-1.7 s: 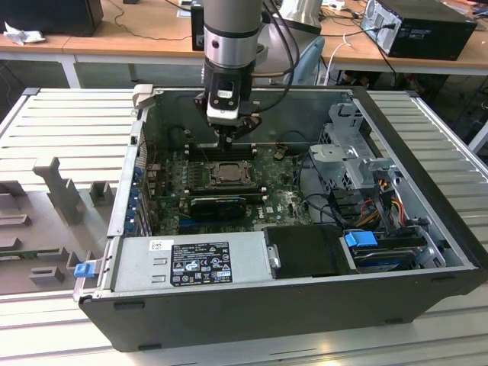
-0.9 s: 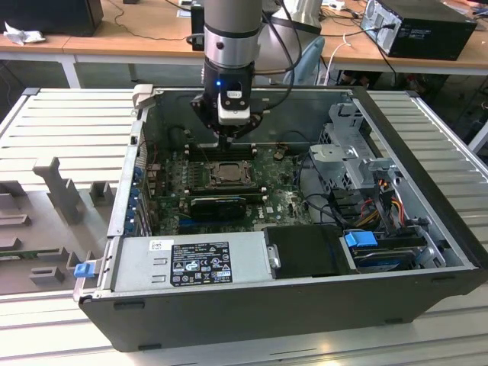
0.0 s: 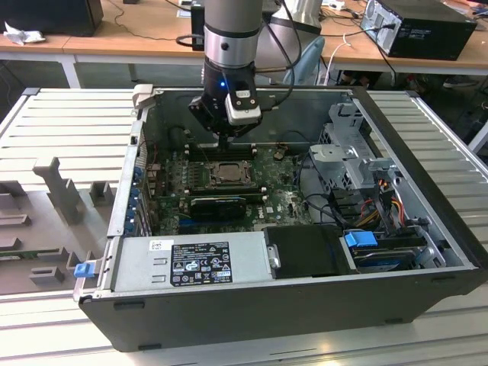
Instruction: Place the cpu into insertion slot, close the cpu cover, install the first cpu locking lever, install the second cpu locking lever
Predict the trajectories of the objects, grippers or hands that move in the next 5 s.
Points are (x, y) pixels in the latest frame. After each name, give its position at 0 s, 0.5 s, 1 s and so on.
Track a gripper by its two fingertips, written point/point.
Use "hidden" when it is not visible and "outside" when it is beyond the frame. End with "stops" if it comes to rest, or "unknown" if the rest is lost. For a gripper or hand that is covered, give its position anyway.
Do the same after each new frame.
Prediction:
gripper: (223, 151)/(223, 151) (223, 151)/(223, 151) (223, 152)/(222, 152) (223, 152)/(222, 152) (222, 152)/(222, 152) (227, 150)/(227, 150) (229, 147)/(229, 147) (226, 147)/(226, 147) (212, 147)/(212, 147) (206, 148)/(206, 148) (201, 148)/(200, 148)

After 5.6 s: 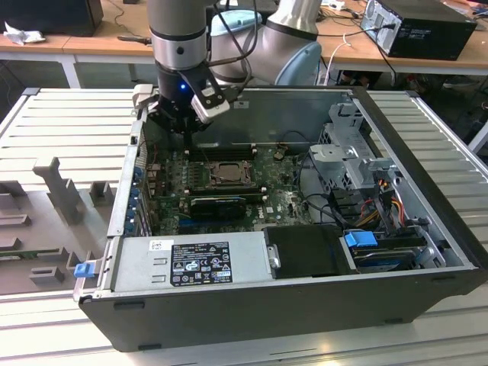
metal cpu locking lever: (201, 150) (201, 150) (202, 150) (205, 150) (211, 151) (216, 152) (222, 154) stops
gripper: (188, 147)/(188, 147) (188, 146)/(188, 146) (189, 145)/(188, 145) (195, 144)/(195, 145) (203, 144)/(202, 145) (207, 144)/(207, 144) (213, 144)/(212, 144) (219, 144)/(219, 144) (222, 144)/(222, 145) stops

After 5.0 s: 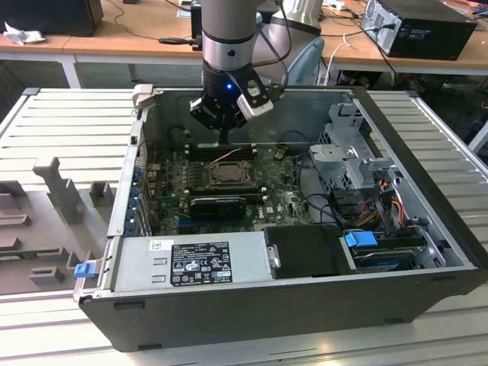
gripper: (223, 143)/(223, 143) (224, 144)/(224, 144) (227, 148)/(226, 148) (228, 150)/(228, 150) (230, 152)/(229, 152) (233, 154)/(232, 154) (234, 155)/(234, 155) (235, 157)/(235, 157) (235, 160)/(235, 160) stops

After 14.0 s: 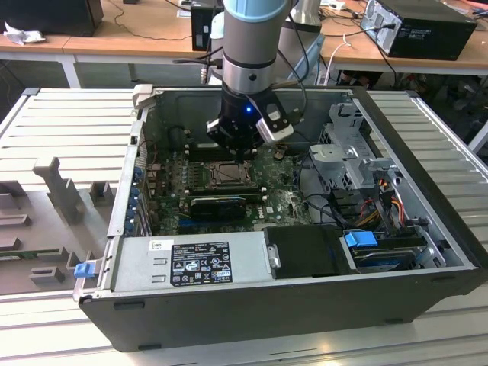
gripper: (239, 163)/(238, 163) (239, 164)/(239, 164) (239, 161)/(239, 161) (239, 163)/(239, 163) (239, 165)/(239, 165) (239, 164)/(239, 164) (239, 170)/(239, 170) (239, 176)/(239, 176) (236, 177)/(236, 177) (229, 178)/(229, 178) (223, 182)/(223, 182)

